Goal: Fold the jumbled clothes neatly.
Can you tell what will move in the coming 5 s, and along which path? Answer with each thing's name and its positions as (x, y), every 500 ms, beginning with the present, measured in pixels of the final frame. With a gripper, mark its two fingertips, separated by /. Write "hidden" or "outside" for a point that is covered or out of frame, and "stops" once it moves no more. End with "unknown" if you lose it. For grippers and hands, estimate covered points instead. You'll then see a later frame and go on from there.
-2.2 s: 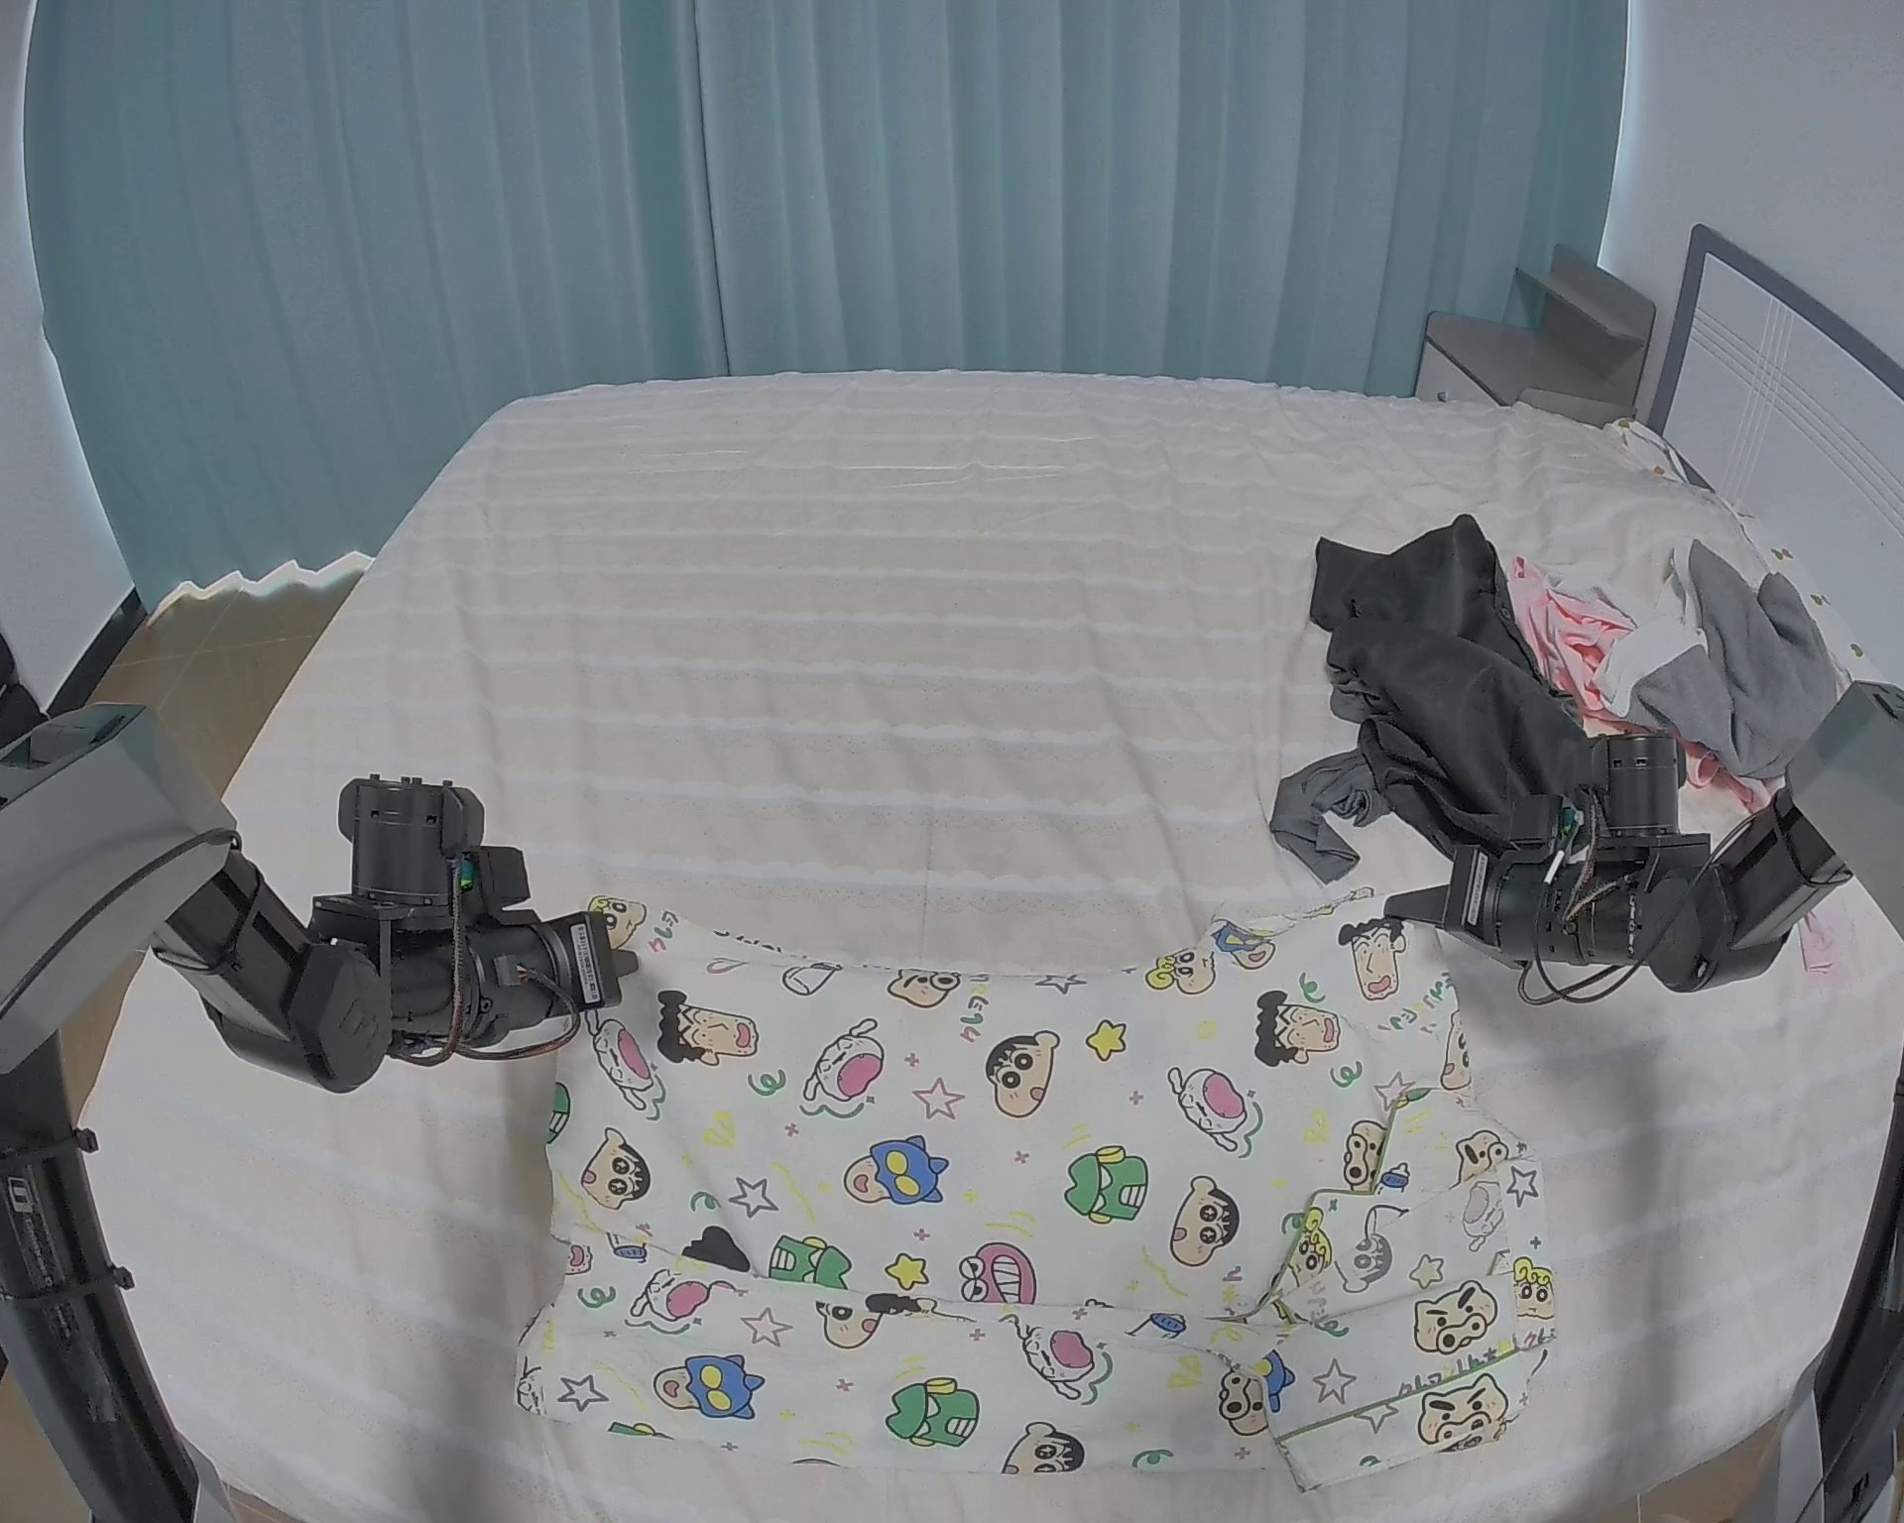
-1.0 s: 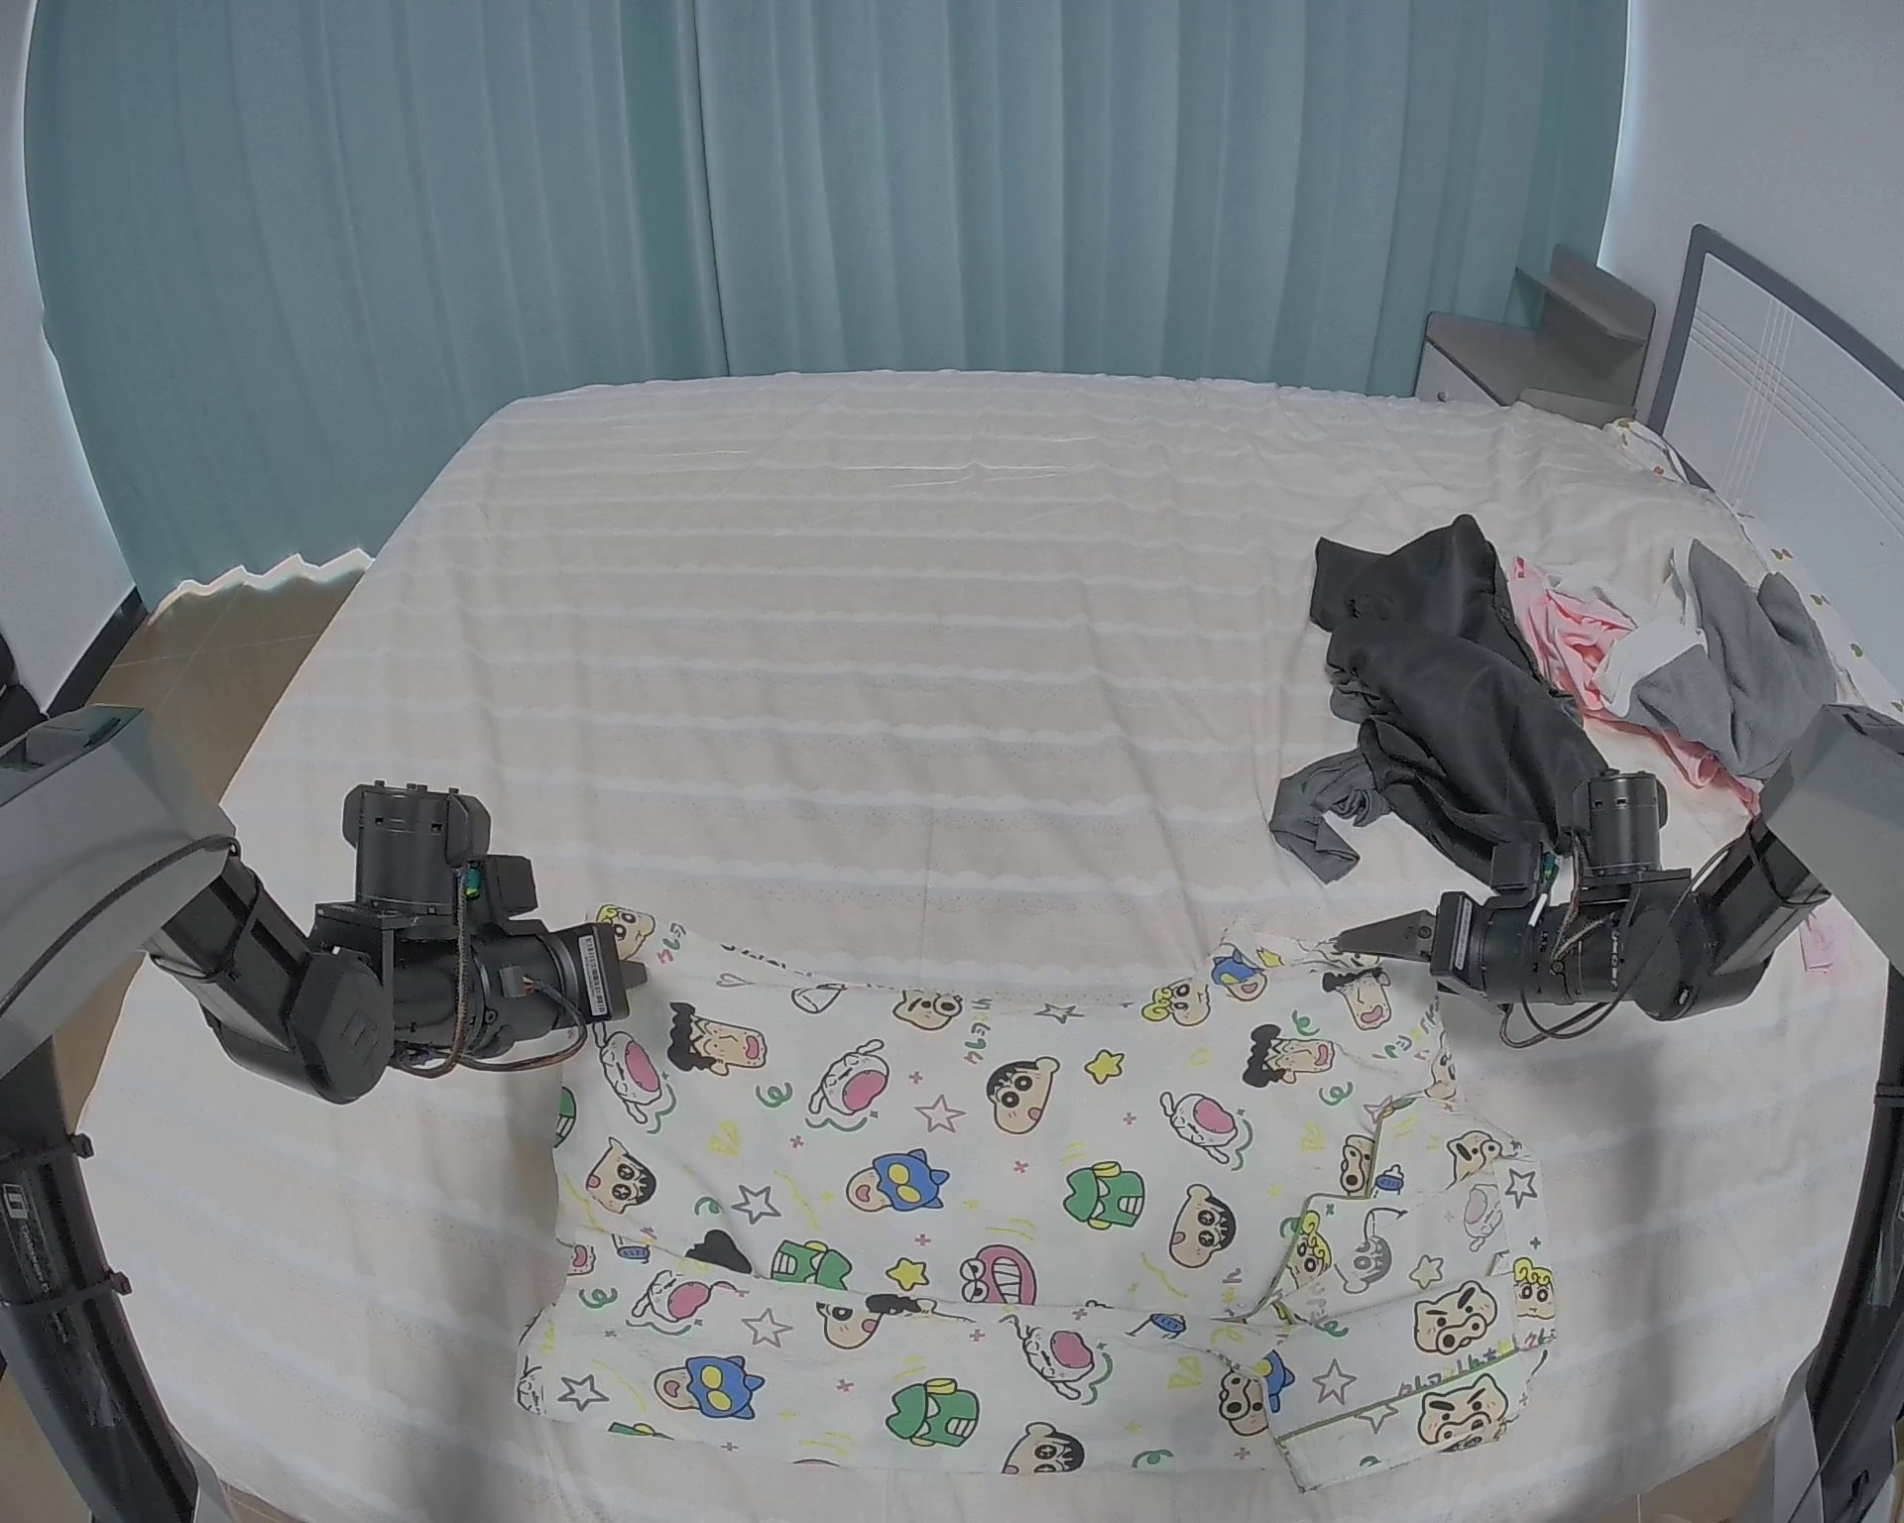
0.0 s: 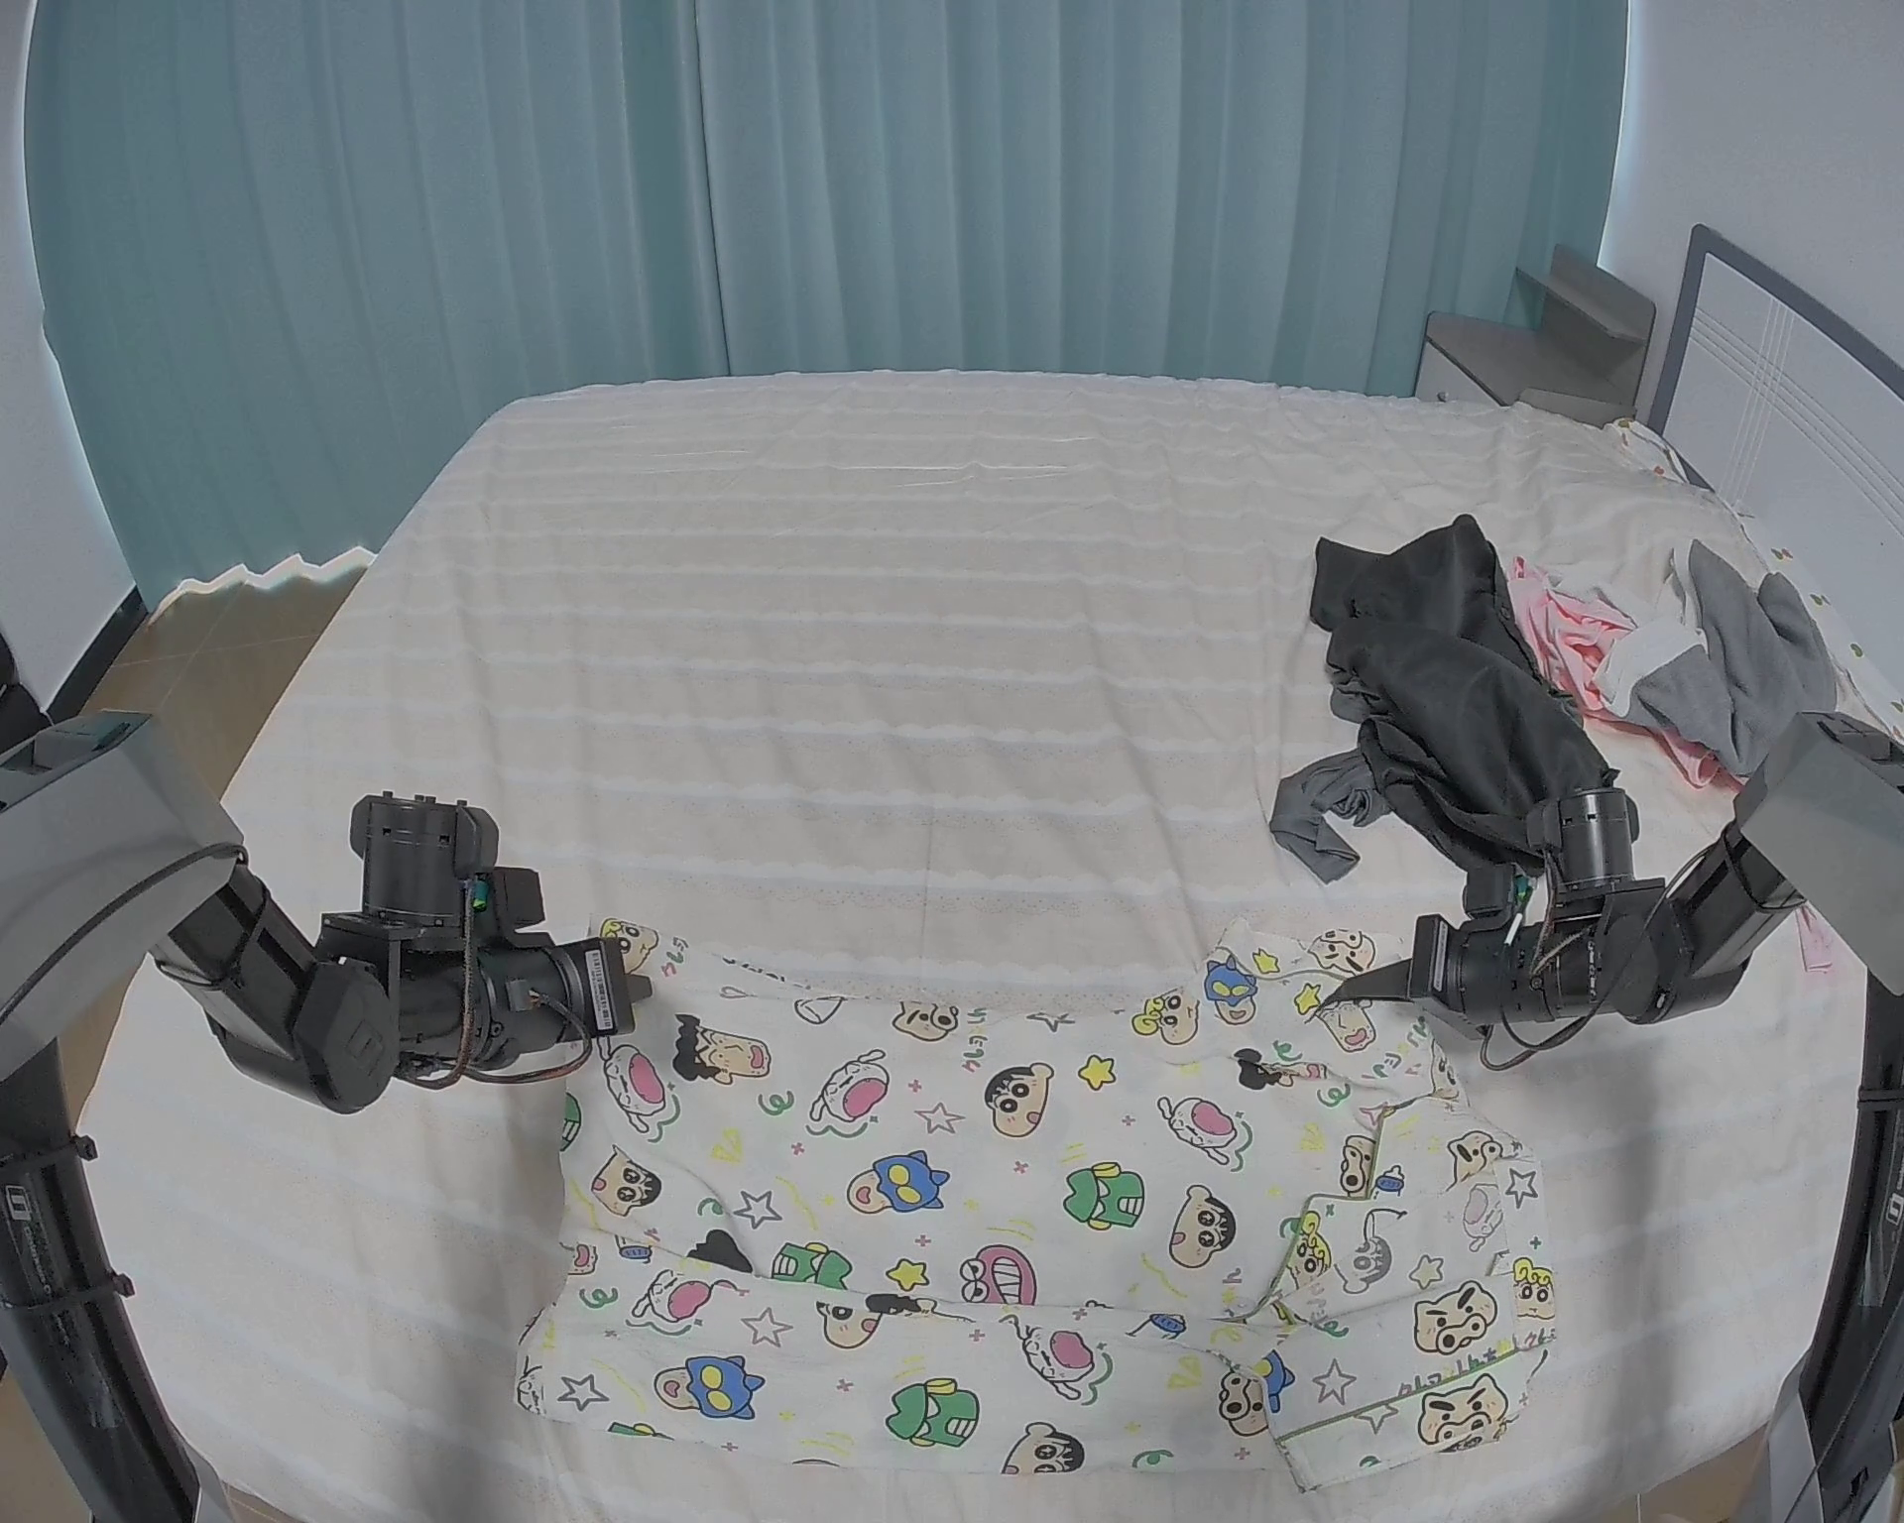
white cartoon-print shirt: (1032, 1220) (1032, 1226) (1032, 1243) (1036, 1278) (1039, 1300) stops
robot's left gripper: (636, 979)/(641, 979) (621, 980)/(625, 980) (609, 989)/(613, 989) (597, 1071)/(602, 1071) (605, 1135)/(609, 1136) (616, 1221)/(621, 1222) (619, 1279)/(633, 1281) (560, 1273)/(671, 1288) (525, 1223)/(624, 1200) (571, 1246)/(651, 1216) (602, 1218)/(606, 1217)
robot's right gripper: (1338, 976)/(1343, 979) (1386, 978)/(1388, 980) (1428, 1008)/(1430, 1010) (1443, 1098)/(1445, 1099) (1446, 1167)/(1448, 1168) (1440, 1219)/(1442, 1219) (1442, 1249)/(1444, 1249) (1425, 1244)/(1482, 1238) (1477, 1206)/(1530, 1206) (1498, 1189)/(1534, 1200) (1496, 1203)/(1530, 1215)

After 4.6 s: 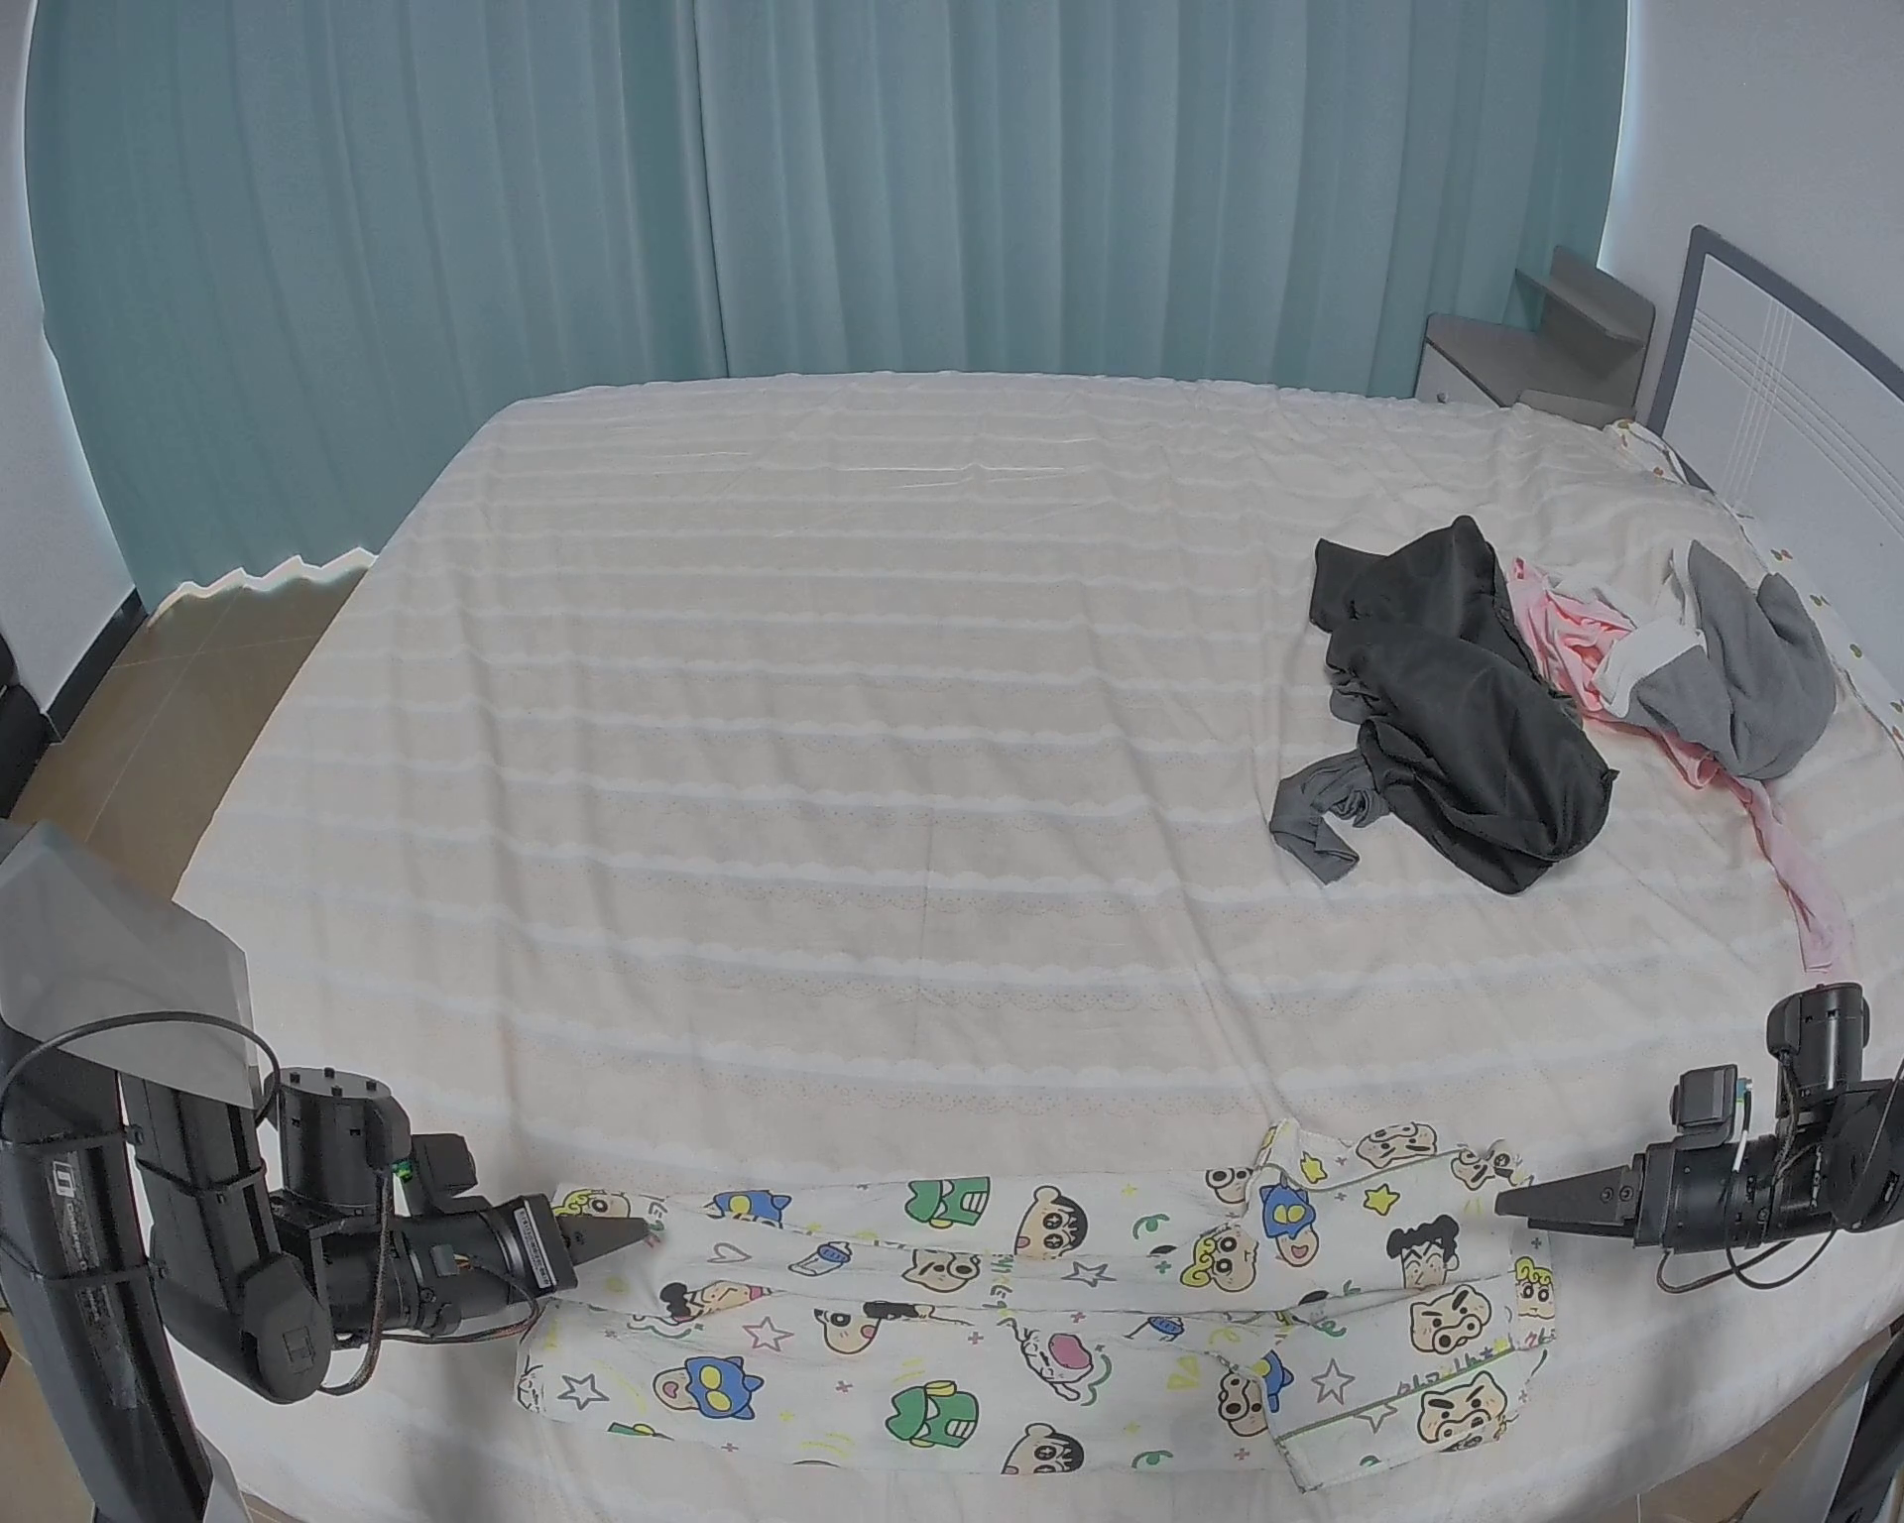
robot's left gripper: (588, 1243)/(638, 1224) (599, 1195)/(603, 1194) (593, 1083)/(597, 1082) (597, 1138)/(601, 1138) (583, 1250)/(587, 1251) (585, 1281)/(597, 1283) (526, 1266)/(605, 1256) (476, 1210)/(505, 1137) (467, 1200)/(489, 1121) stops
robot's right gripper: (1498, 1193)/(1533, 1205) (1495, 1205)/(1529, 1217) (1492, 1213)/(1526, 1225) (1490, 1218)/(1524, 1229) (1486, 1225)/(1519, 1236) (1480, 1238)/(1514, 1246) (1496, 1211)/(1529, 1221) (1403, 1095)/(1456, 1143) (1286, 1181)/(1368, 1215) (1292, 1245)/(1378, 1271) (1312, 1096)/(1395, 1128)

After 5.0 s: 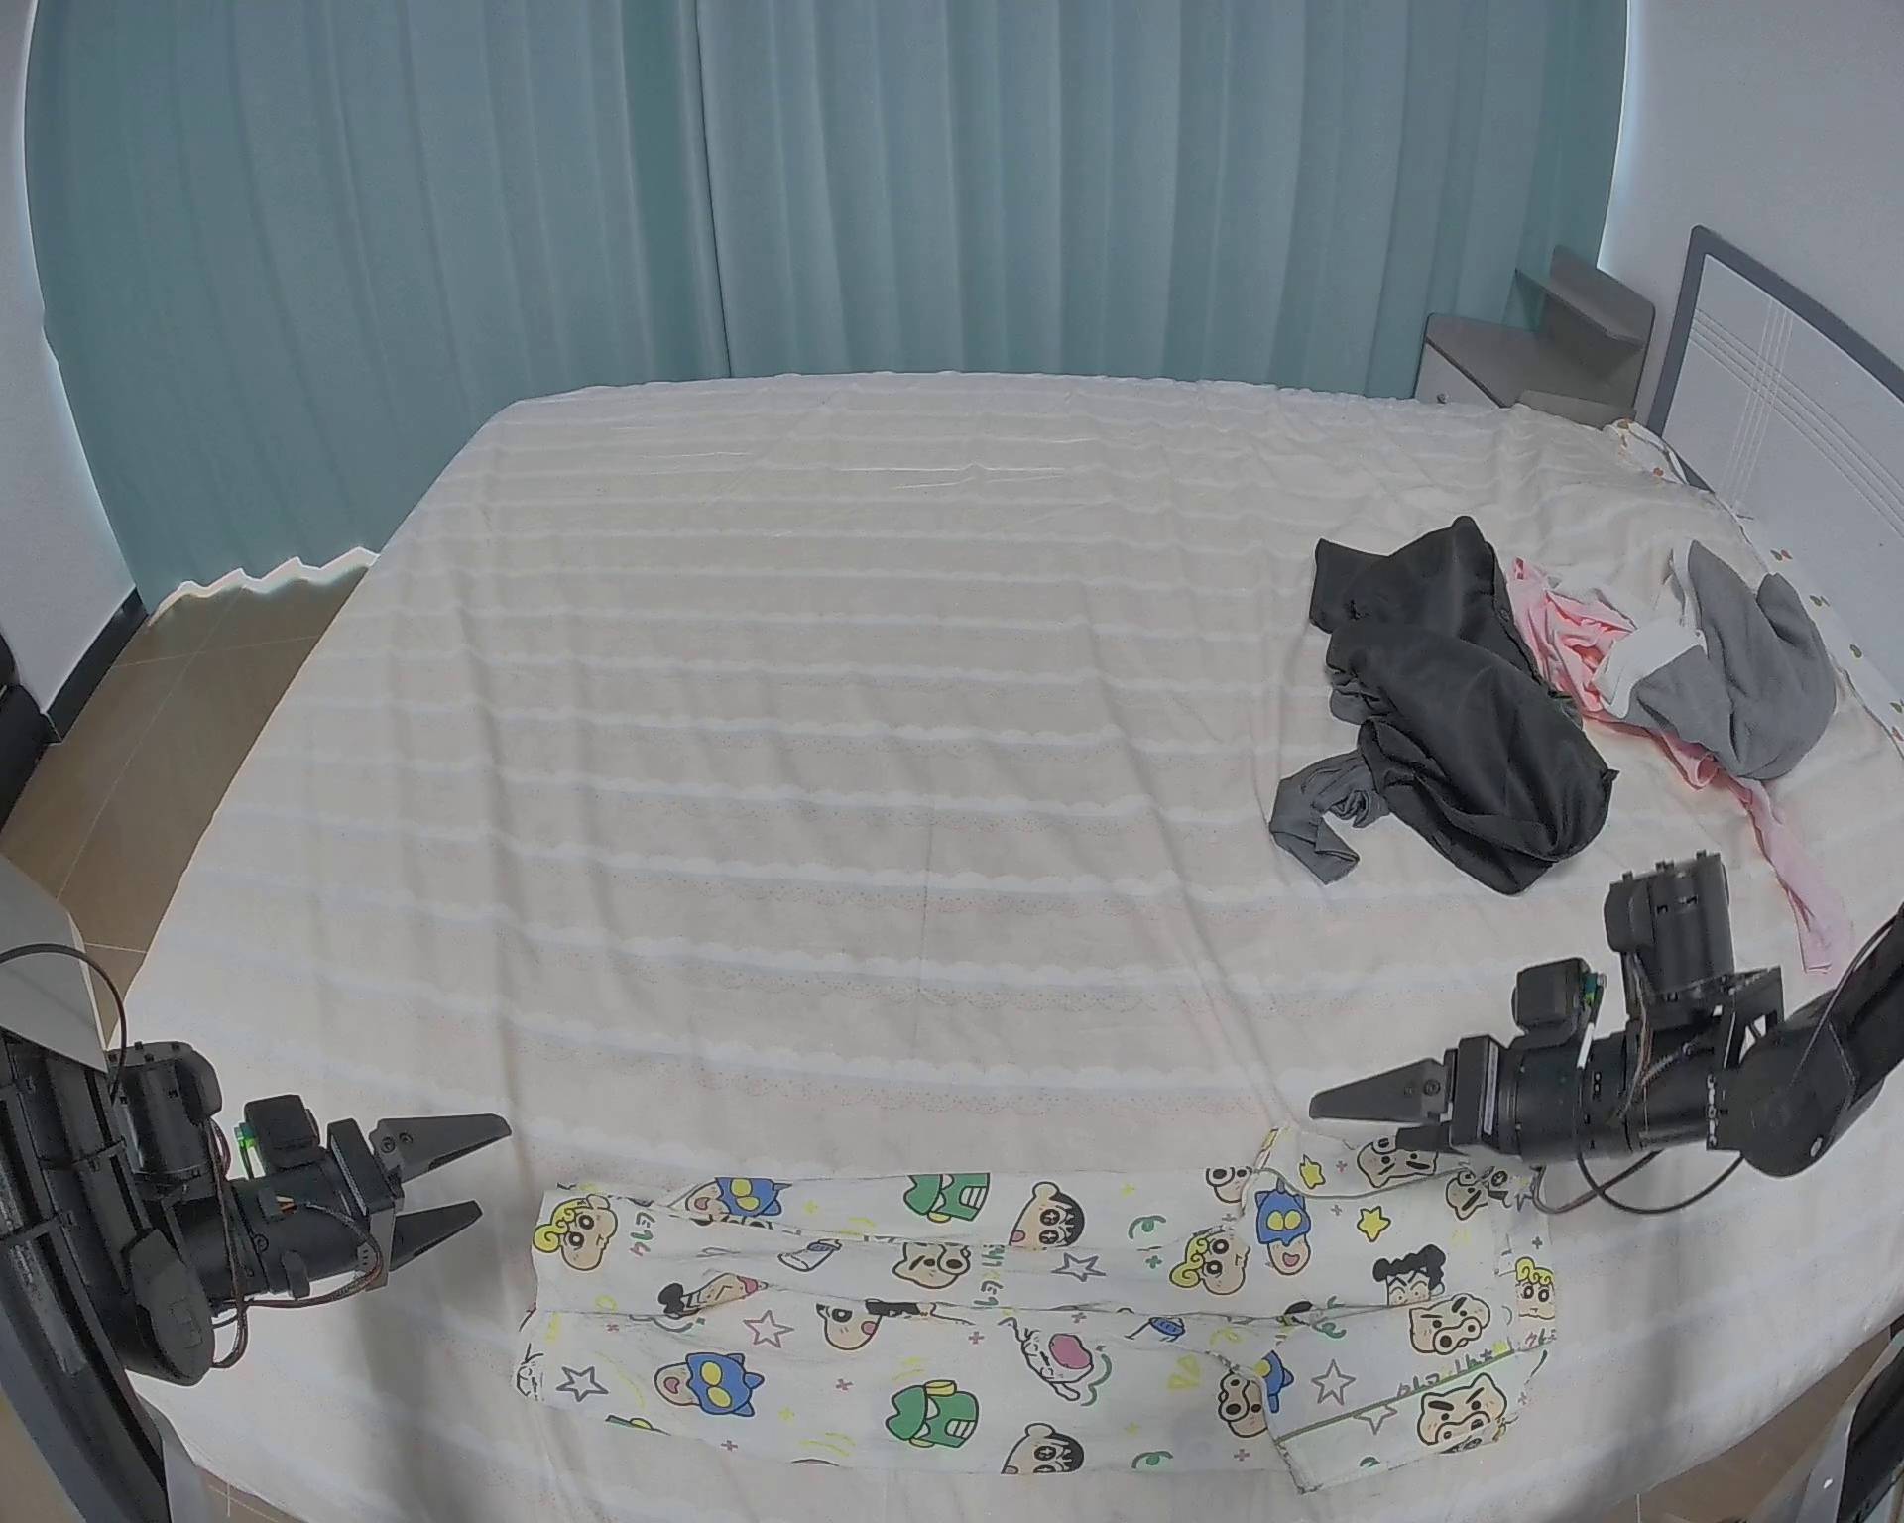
robot's left gripper: (469, 1206)/(492, 1126) (470, 1207)/(493, 1128) (471, 1210)/(494, 1130) (472, 1211)/(495, 1132) (472, 1211)/(495, 1132) (472, 1211)/(495, 1132) (473, 1212)/(495, 1132) (473, 1212)/(496, 1133) (474, 1212)/(496, 1133) (468, 1203)/(498, 1132) (571, 1235)/(656, 1195)
robot's right gripper: (1312, 1096)/(1395, 1128) (1240, 1084)/(1361, 1087) (1260, 1151)/(1266, 1150) (1253, 1156)/(1259, 1155) (1207, 1153)/(1339, 1151) (1314, 1107)/(1432, 1120) (1336, 1123)/(1438, 1134) (1404, 1156)/(1409, 1156) (1441, 1173)/(1446, 1174) (1408, 1151)/(1493, 1165) (1454, 1120)/(1541, 1166)

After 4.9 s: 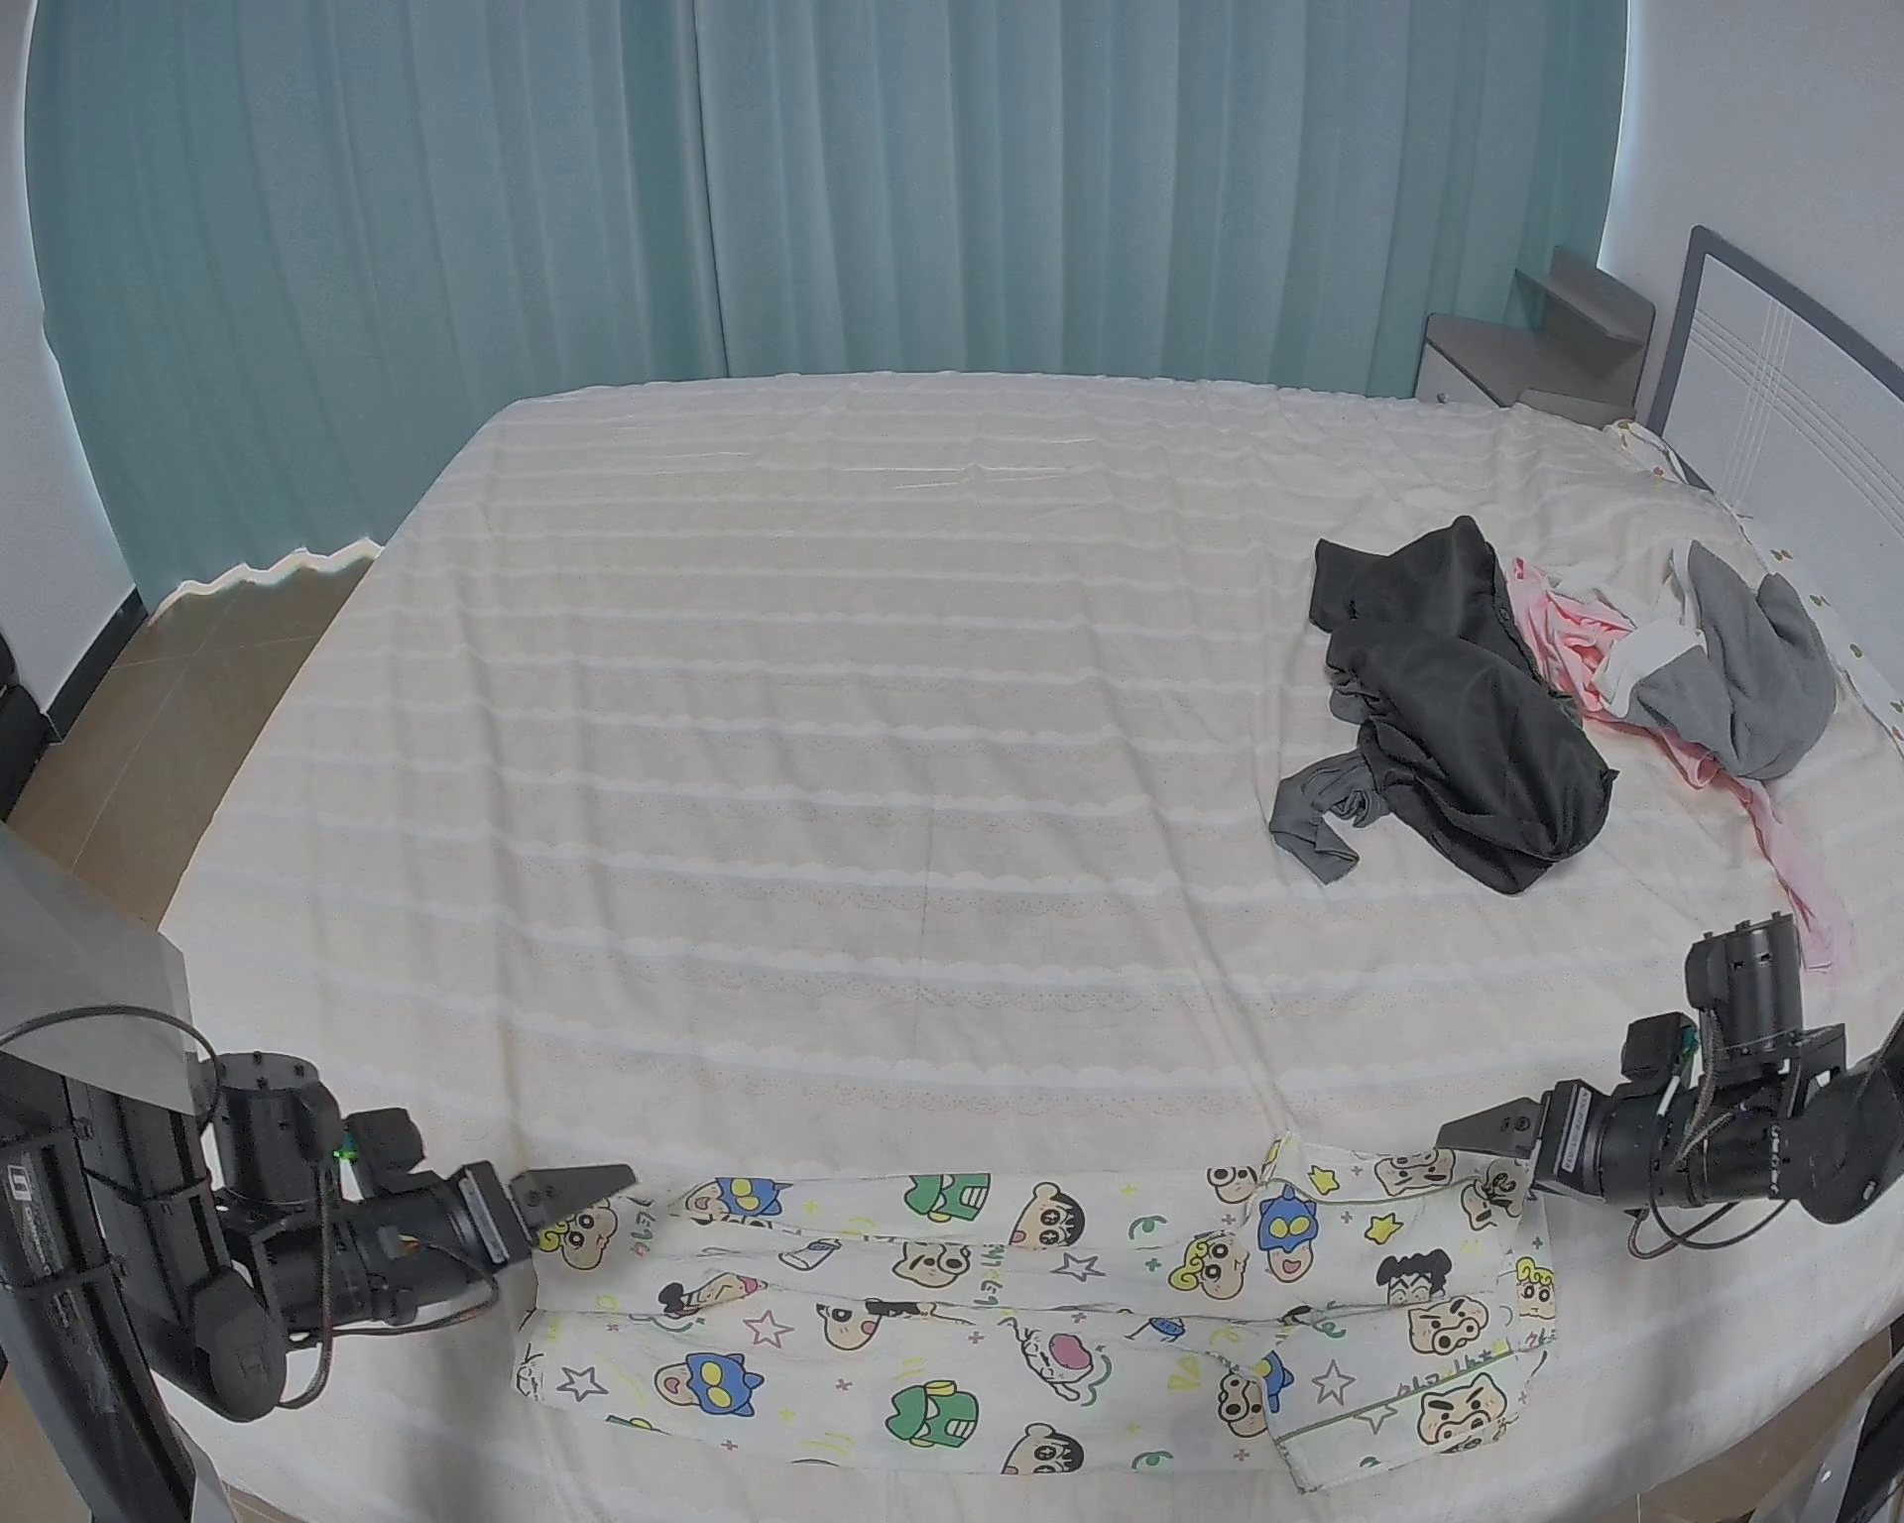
robot's left gripper: (540, 1216)/(614, 1169) (558, 1180)/(658, 1150) (472, 1118)/(557, 1057) (579, 1077)/(692, 1011) (629, 1167)/(738, 1091) (598, 1229)/(694, 1150) (511, 1232)/(600, 1171) (523, 1238)/(630, 1226) (550, 1261)/(660, 1251) (589, 1271)/(666, 1266) (602, 1266)/(609, 1266)
robot's right gripper: (1440, 1123)/(1533, 1164) (1459, 1146)/(1539, 1190) (1445, 1173)/(1524, 1212) (1433, 1195)/(1510, 1225) (1430, 1211)/(1508, 1241) (1429, 1214)/(1507, 1243) (1428, 1216)/(1506, 1245) (1425, 1220)/(1503, 1249) stops

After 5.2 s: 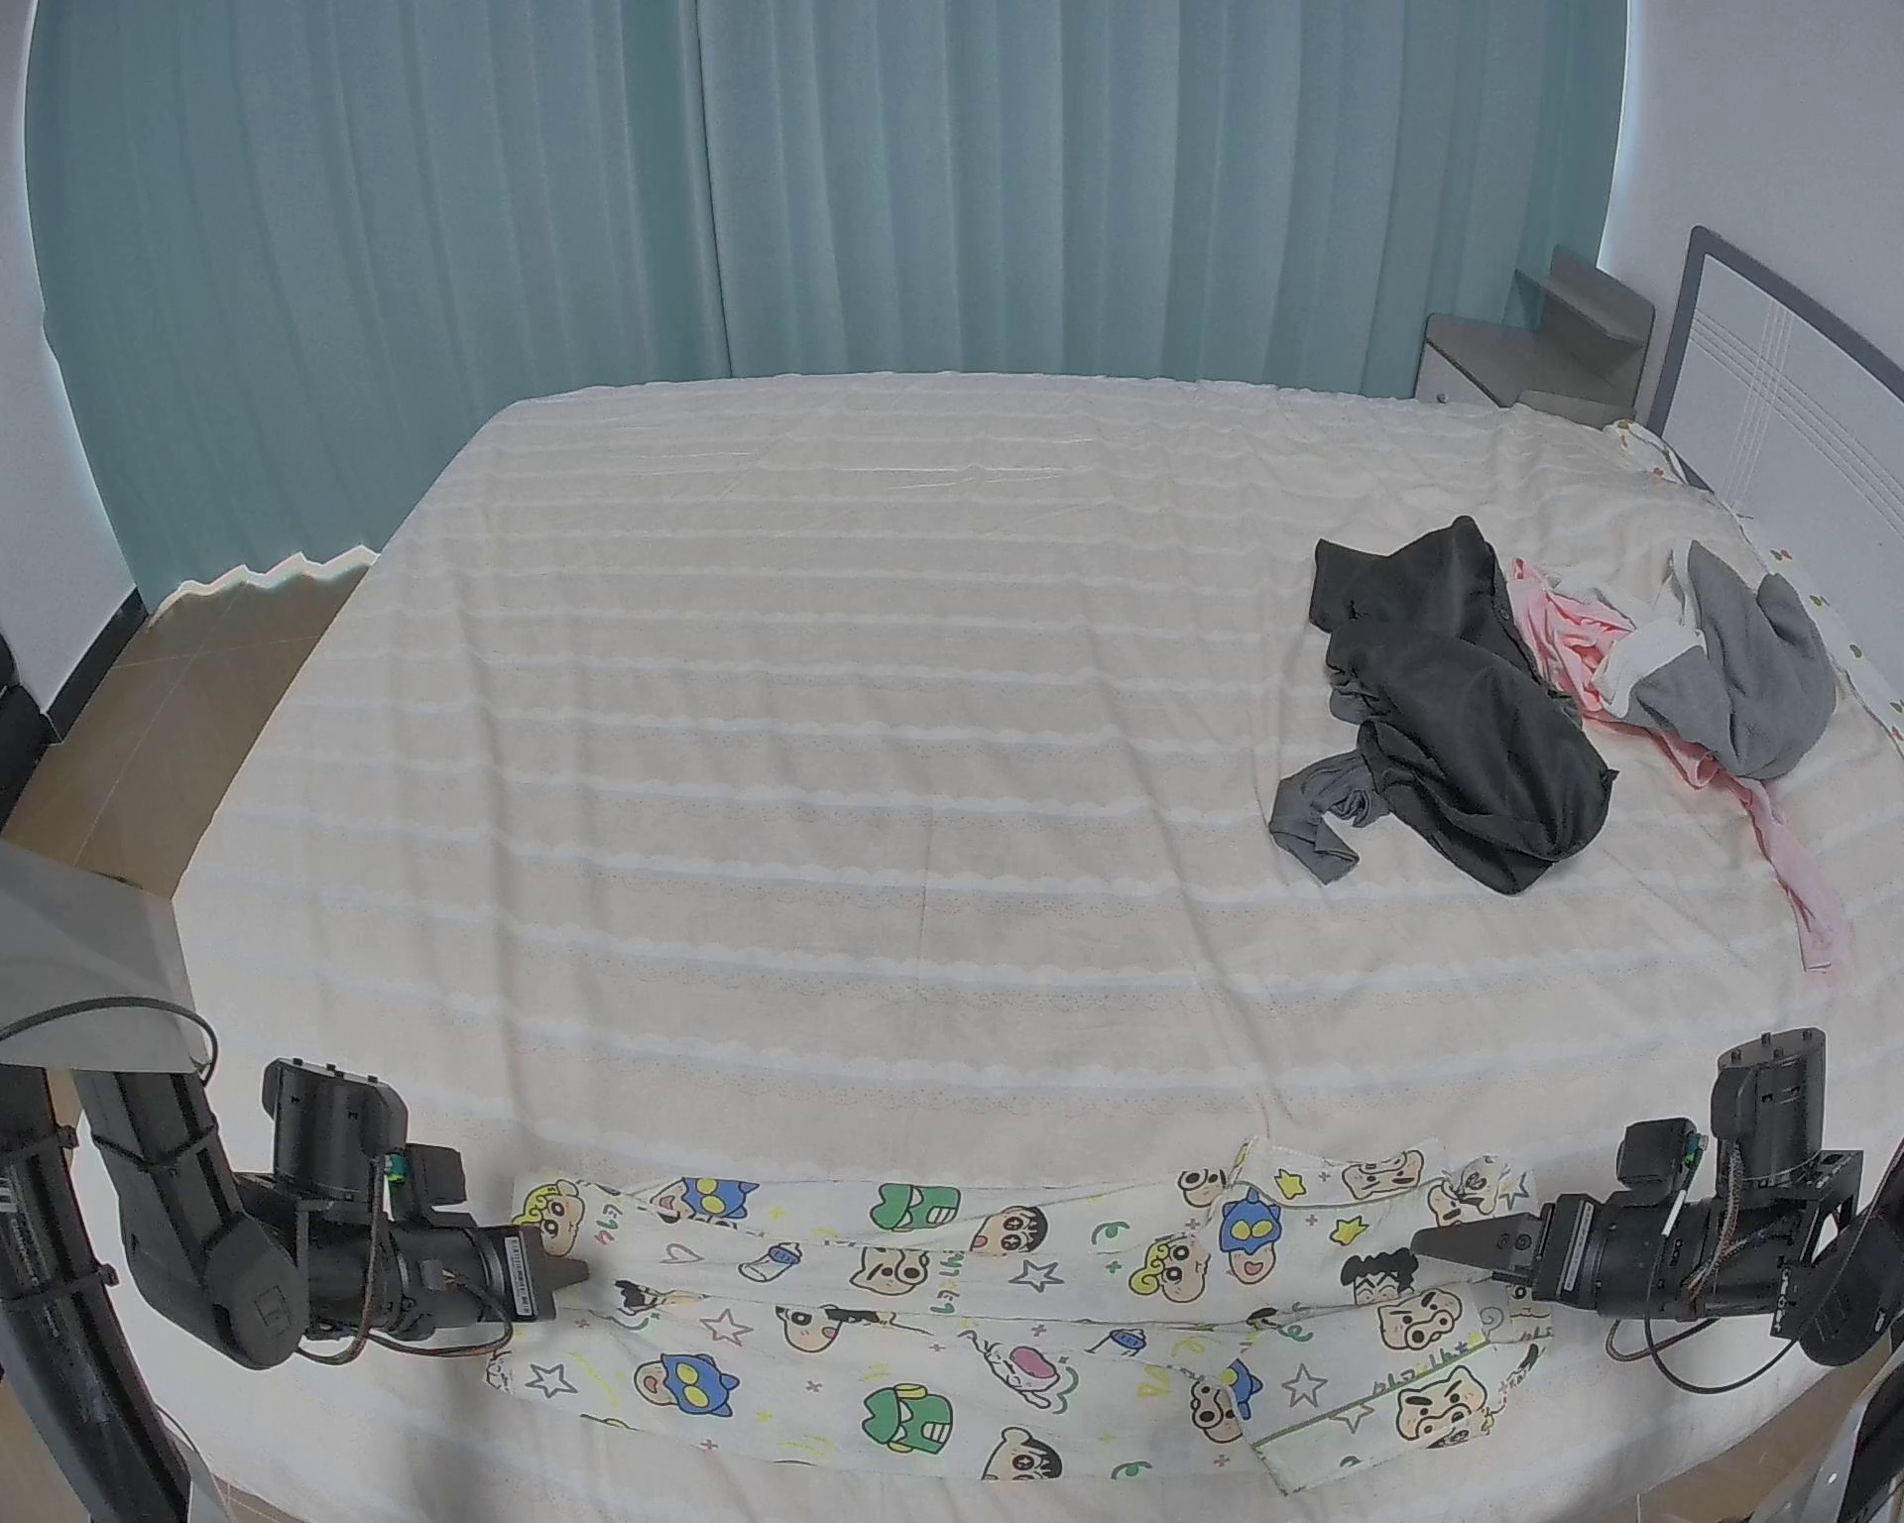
white cartoon-print shirt: (1020, 1318) (924, 1298) (775, 1271) (683, 1251) (652, 1240) (711, 1246) (780, 1256) (796, 1261) (797, 1264) (796, 1239) (811, 1212)
robot's left gripper: (569, 1264)/(576, 1263) (452, 1194)/(458, 1192) (287, 1120)/(291, 1116) (166, 1062)/(168, 1056) (230, 1030)/(233, 1025) (495, 1100)/(503, 1098) (796, 1161)/(807, 1160) (871, 1183)/(938, 1172) (775, 1142)/(936, 1097) (652, 1193)/(787, 1127) (600, 1226)/(715, 1157)

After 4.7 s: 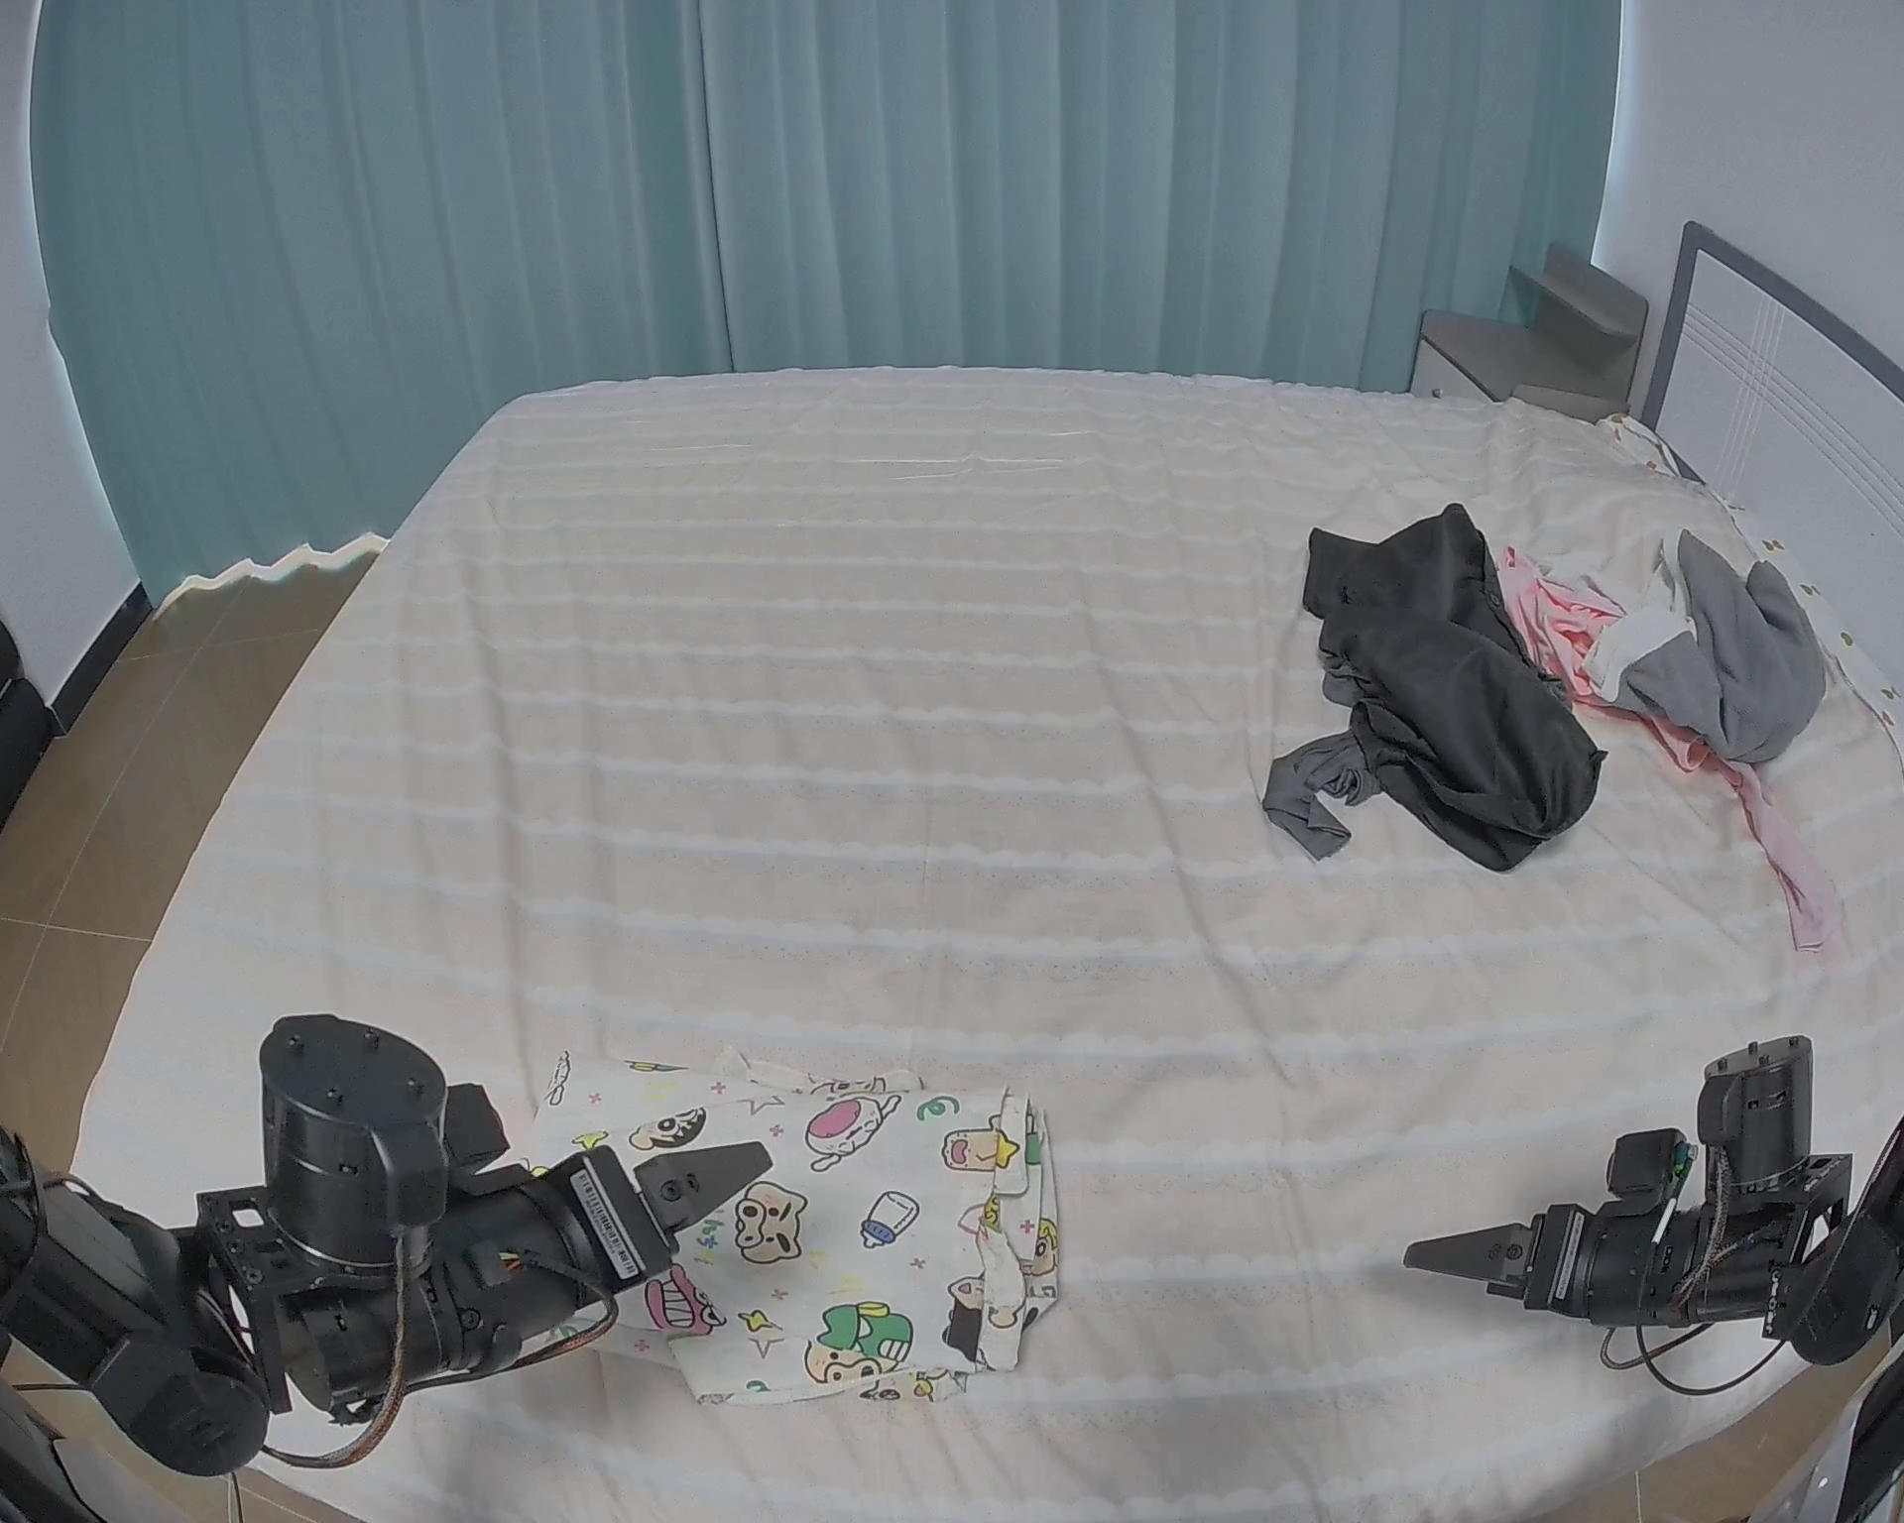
white cartoon-print shirt: (794, 1223) (822, 1204) (872, 1190) (987, 1196) (1015, 1213) (1020, 1217) stops
robot's left gripper: (628, 1219)/(752, 1152) (596, 1227)/(705, 1151) (593, 1229)/(701, 1150) (603, 1229)/(711, 1151) (605, 1240)/(714, 1164) (613, 1253)/(724, 1180) stops
robot's right gripper: (1411, 1241)/(1490, 1269) (1360, 1247)/(1442, 1270) (1141, 1189)/(1245, 1217) (1103, 1182)/(1208, 1208) (1138, 1194)/(1241, 1215) (1157, 1221)/(1258, 1239) (1138, 1243)/(1241, 1250) (1183, 1281)/(1203, 1280) (1241, 1284)/(1246, 1284) (1262, 1288)/(1276, 1286) (1251, 1192)/(1329, 1199)

